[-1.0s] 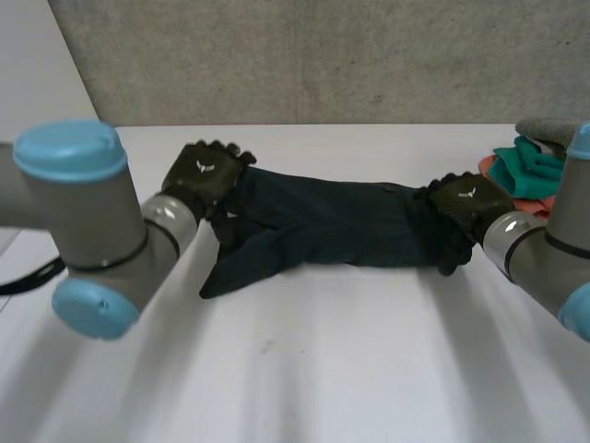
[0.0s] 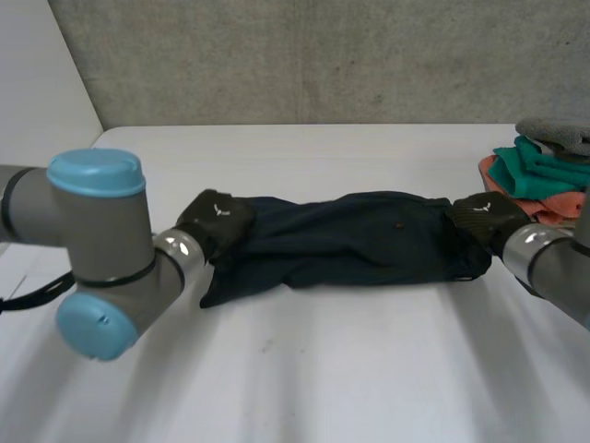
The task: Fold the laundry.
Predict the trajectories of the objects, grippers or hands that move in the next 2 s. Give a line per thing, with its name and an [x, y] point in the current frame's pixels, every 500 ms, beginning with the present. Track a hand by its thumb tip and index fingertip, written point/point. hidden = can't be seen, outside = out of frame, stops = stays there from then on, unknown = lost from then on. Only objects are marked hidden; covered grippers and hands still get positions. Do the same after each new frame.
dark shorts: [343, 245] [340, 250] [364, 261] [348, 264] [327, 267]
left gloved robot hand: [221, 264]/[252, 214] [206, 280]/[237, 210] [203, 287]/[234, 206] [198, 278]/[226, 191] [263, 231]/[295, 144]
right gloved robot hand: [464, 269]/[445, 221] [463, 289]/[441, 228] [499, 277]/[479, 225] [374, 266]/[363, 244] [382, 239]/[371, 182]

